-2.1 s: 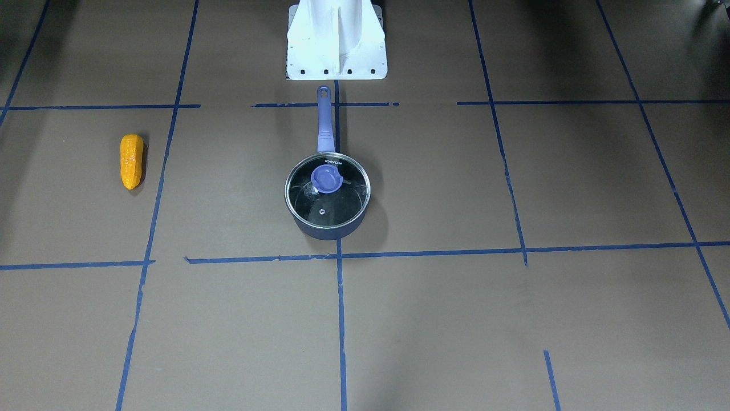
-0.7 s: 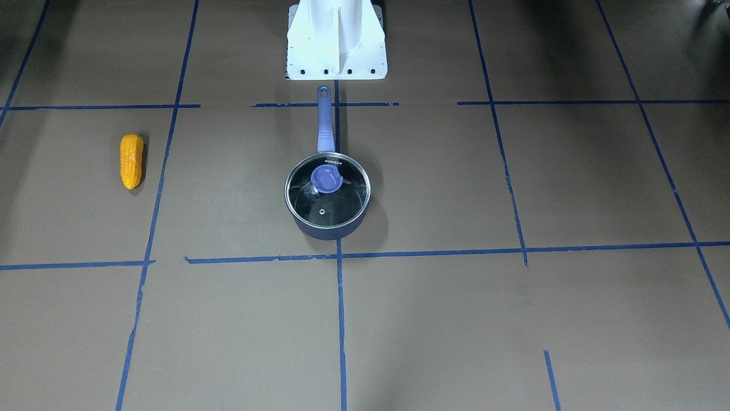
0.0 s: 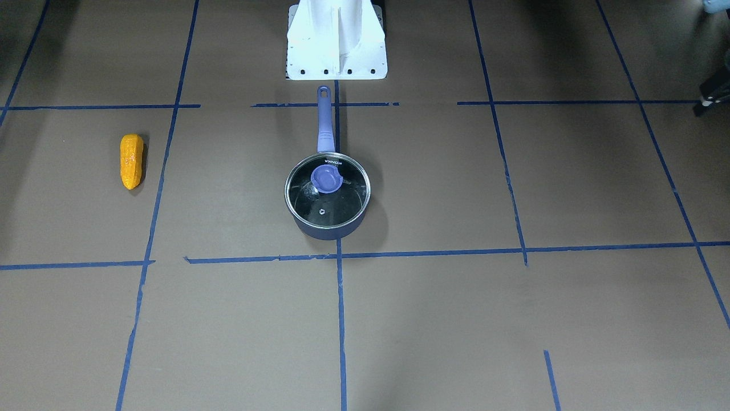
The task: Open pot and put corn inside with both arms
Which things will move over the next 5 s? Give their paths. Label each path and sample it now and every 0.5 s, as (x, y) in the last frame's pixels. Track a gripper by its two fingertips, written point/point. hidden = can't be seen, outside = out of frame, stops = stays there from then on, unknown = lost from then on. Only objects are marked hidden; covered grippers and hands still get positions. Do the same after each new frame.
robot's left gripper: outside/(700, 115) (659, 120)/(613, 118) (534, 121)/(487, 122) (432, 132)/(386, 135) (375, 148)/(327, 151) (346, 168)/(301, 172) (345, 171)/(300, 176) (347, 172)/(303, 177) (345, 177)/(302, 181) (345, 181)/(303, 185) (338, 178)/(308, 181)

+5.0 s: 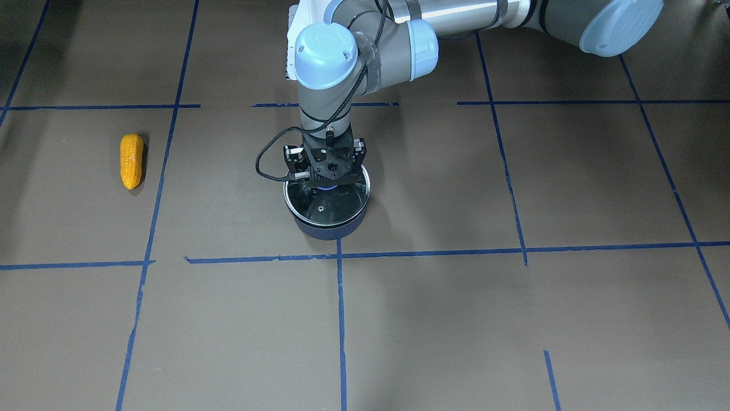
glass lid with blue knob: (326, 191) (360, 184) (394, 177) (428, 170) (440, 180) (451, 189) (457, 186) (463, 184) stops
robot's left gripper: (338, 180)/(308, 183) (341, 165)/(310, 169) (386, 166)/(356, 169) (445, 158)/(415, 159) (459, 167)/(431, 170) (463, 181)/(437, 183) (470, 180)/(444, 183) (474, 177)/(450, 180) (478, 174)/(448, 177) (480, 164)/(443, 168) (481, 142)/(443, 147)
robot's right gripper: outside outside outside outside outside outside (44, 175)/(2, 178) (70, 177)/(30, 179) (80, 178)/(39, 180) (102, 177)/(61, 179) (136, 171)/(95, 173)

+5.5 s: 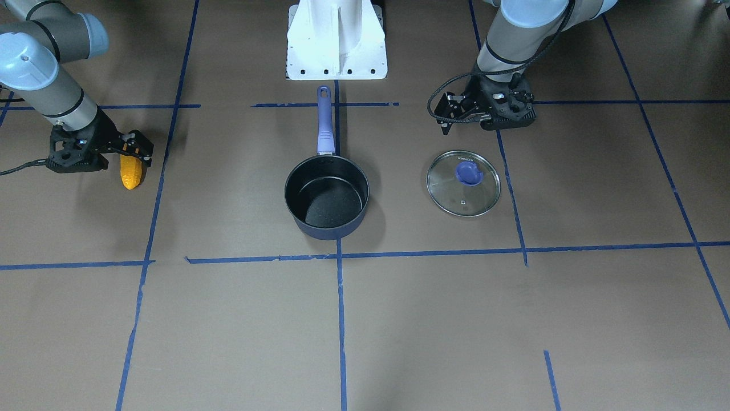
yellow corn cob: (132, 161) (131, 161) (131, 162) (136, 164) (159, 172) (182, 180) (230, 182) (288, 182) (307, 187) (319, 194) (326, 199)
robot's left gripper: (483, 129)/(443, 134) (482, 124)/(442, 128) (482, 122)/(441, 124) (492, 119)/(451, 122) (523, 129)/(479, 130) (556, 137)/(511, 139) (604, 150)/(556, 149) (654, 160)/(603, 156) (671, 164)/(620, 158) (674, 162)/(624, 157) (683, 161)/(632, 156)
robot's right gripper: (148, 165)/(109, 167) (148, 160)/(110, 162) (141, 161)/(119, 162) (141, 160)/(125, 161) (144, 175)/(126, 176) (191, 176)/(171, 177) (250, 177)/(231, 177) (305, 178)/(287, 177) (321, 180)/(303, 178) (331, 187)/(313, 186) (344, 183)/(302, 181)

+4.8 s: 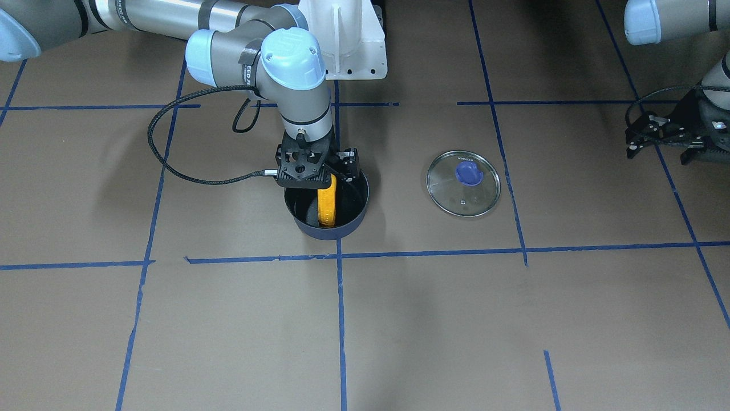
robot's left gripper: (678, 162)/(628, 156) (702, 162)/(652, 157) outside/(711, 149) outside/(721, 140) outside outside stops
robot's right gripper: (342, 185)/(304, 183) (338, 179)/(294, 178) (262, 183)/(214, 186) (167, 200)/(116, 207) (83, 209)/(30, 219) (1, 211)/outside outside outside outside outside outside

